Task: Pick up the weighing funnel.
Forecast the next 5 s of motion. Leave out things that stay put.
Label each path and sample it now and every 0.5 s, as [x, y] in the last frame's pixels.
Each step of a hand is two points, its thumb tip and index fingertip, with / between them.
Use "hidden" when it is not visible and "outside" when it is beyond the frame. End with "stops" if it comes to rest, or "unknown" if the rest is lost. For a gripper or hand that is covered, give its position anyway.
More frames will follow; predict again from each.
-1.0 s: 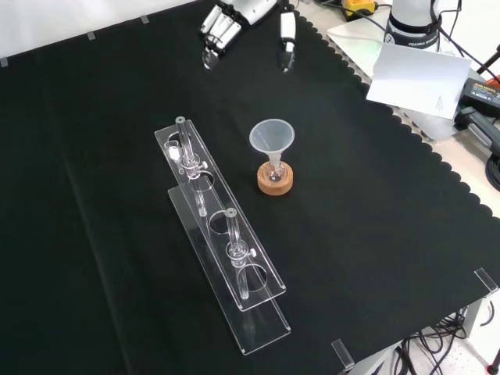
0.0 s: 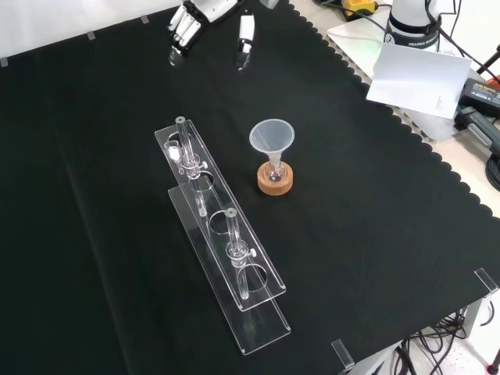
white five-fingered robot hand: [241, 68]/[176, 64] [223, 70]/[160, 66] [208, 98]/[148, 99] [205, 119]/[148, 121] [204, 135]/[149, 137] [202, 143]/[149, 147] [199, 145]/[147, 150] [199, 151]/[150, 157] [199, 152]/[151, 158] [197, 151]/[151, 157] [196, 149]/[151, 155]

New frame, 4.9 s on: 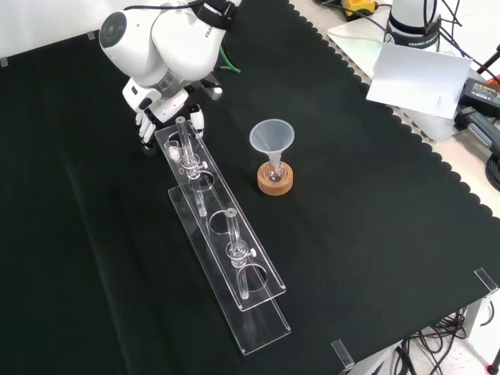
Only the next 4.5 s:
small glass weighing funnel with white powder: [175, 154] [175, 154] [175, 154] [175, 154] [175, 154] [175, 154] [175, 155] [173, 146] [171, 135] [170, 128]
white five-fingered robot hand: [195, 148]/[150, 154] [197, 153]/[154, 159] [193, 151]/[157, 156] [190, 148]/[159, 152] [187, 146]/[157, 151] [187, 149]/[159, 154] [185, 151]/[163, 154] [183, 141]/[162, 144] [181, 130]/[159, 132] [180, 123]/[158, 125]

